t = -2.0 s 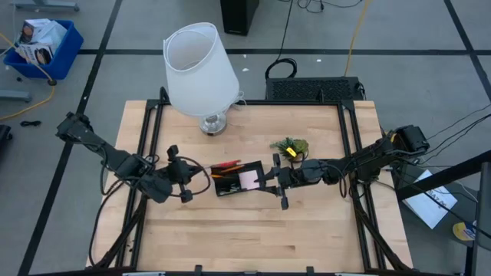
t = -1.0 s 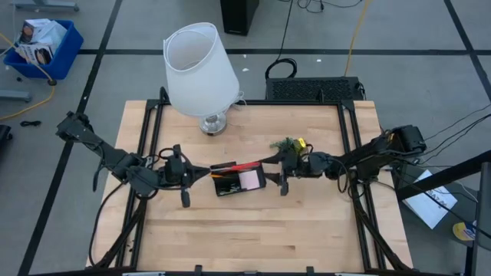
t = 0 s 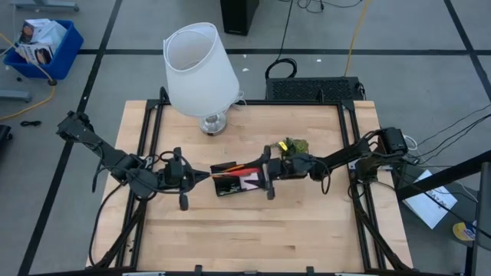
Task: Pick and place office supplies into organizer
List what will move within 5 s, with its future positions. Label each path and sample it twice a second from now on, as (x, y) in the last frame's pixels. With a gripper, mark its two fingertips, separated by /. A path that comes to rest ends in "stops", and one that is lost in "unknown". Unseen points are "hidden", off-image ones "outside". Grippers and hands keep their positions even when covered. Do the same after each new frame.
robot's left gripper: (210, 174)/(210, 174) (210, 174)/(210, 174) (198, 162)/(200, 171) (188, 166)/(188, 179) (187, 169)/(187, 183) (185, 171)/(186, 184) (186, 172)/(186, 185) (190, 176)/(190, 190) (193, 180)/(194, 193) stops
robot's right gripper: (244, 179)/(243, 164) (243, 173)/(243, 172) (244, 173)/(244, 172) (255, 168)/(255, 167) (256, 171)/(256, 170) (256, 172)/(257, 171) (248, 171)/(248, 164) (260, 174)/(261, 167) (257, 185)/(258, 178) (244, 200)/(244, 192) (243, 188)/(245, 180)

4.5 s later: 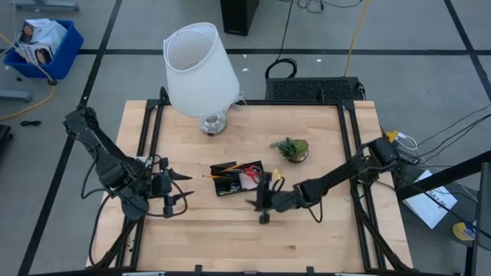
red-handled scissors: (247, 172) (247, 174) (248, 176) (248, 176) (248, 176) (246, 178) (245, 180) (244, 182) (241, 182) (237, 195) (232, 197)
robot's left gripper: (193, 178)/(194, 192) (193, 179)/(194, 192) (193, 182)/(194, 195) (193, 182)/(194, 195) (193, 182)/(194, 195) (193, 182)/(194, 195) (193, 181)/(195, 194) (194, 183)/(195, 196) (194, 182)/(196, 195) (199, 179)/(202, 188) (211, 177)/(213, 182)
robot's right gripper: (244, 200)/(244, 192) (243, 188)/(245, 180) (243, 189)/(246, 181) (251, 185)/(254, 177) (250, 177)/(253, 170) (253, 173)/(253, 171) (255, 177)/(255, 176) (250, 178)/(250, 177) (251, 173)/(251, 172) (241, 195)/(241, 194) (237, 192)/(237, 192)

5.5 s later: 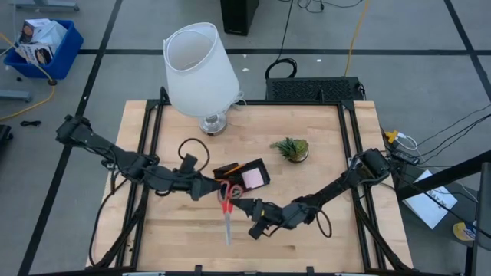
red-handled scissors: (228, 204) (226, 202) (226, 199) (227, 185) (228, 179) (227, 177) (227, 171) (226, 162) (225, 159) (230, 163) (234, 166)
robot's left gripper: (220, 183)/(222, 186) (227, 192)/(229, 196) (229, 192)/(229, 193) (226, 181)/(227, 182) (227, 175)/(228, 177) (228, 175)/(229, 177) (227, 169)/(228, 171) (229, 159)/(230, 161) (227, 158)/(228, 159) (234, 165)/(235, 166) (231, 167)/(236, 176)
robot's right gripper: (232, 199)/(231, 199) (229, 197)/(229, 196) (230, 194)/(230, 193) (243, 179)/(243, 176) (241, 176)/(242, 174) (226, 174)/(228, 171) (238, 175)/(242, 171) (251, 178)/(253, 174) (254, 175)/(256, 171) stops

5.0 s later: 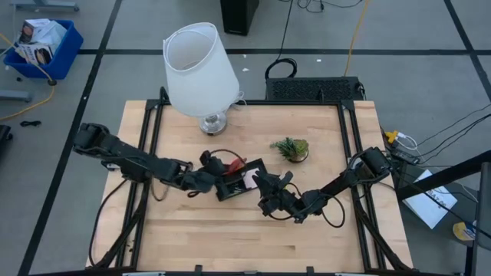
robot's left gripper: (231, 167)/(236, 176) (206, 178)/(205, 195) (198, 190)/(197, 206) (191, 188)/(188, 202) (184, 173)/(182, 188) (185, 170)/(182, 184) (186, 161)/(185, 175) (189, 163)/(189, 176) (190, 169)/(188, 183) stops
robot's right gripper: (254, 175)/(257, 171) (253, 180)/(257, 176) (251, 242)/(249, 235) (261, 211)/(259, 205) (291, 188)/(289, 181) (297, 183)/(296, 177) stops

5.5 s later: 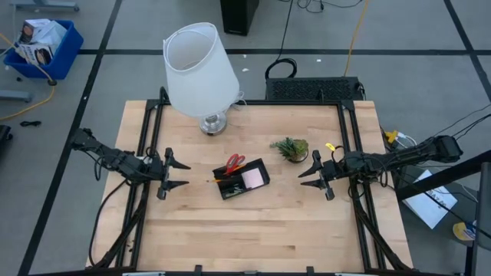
robot's left gripper: (191, 169)/(189, 183) (191, 163)/(190, 176) (174, 128)/(180, 136) (167, 122)/(172, 127) (167, 122)/(172, 127) (167, 122)/(172, 127) (167, 122)/(172, 127) (167, 122)/(172, 127) (162, 118)/(170, 124) (190, 162)/(189, 176) (190, 161)/(189, 175)

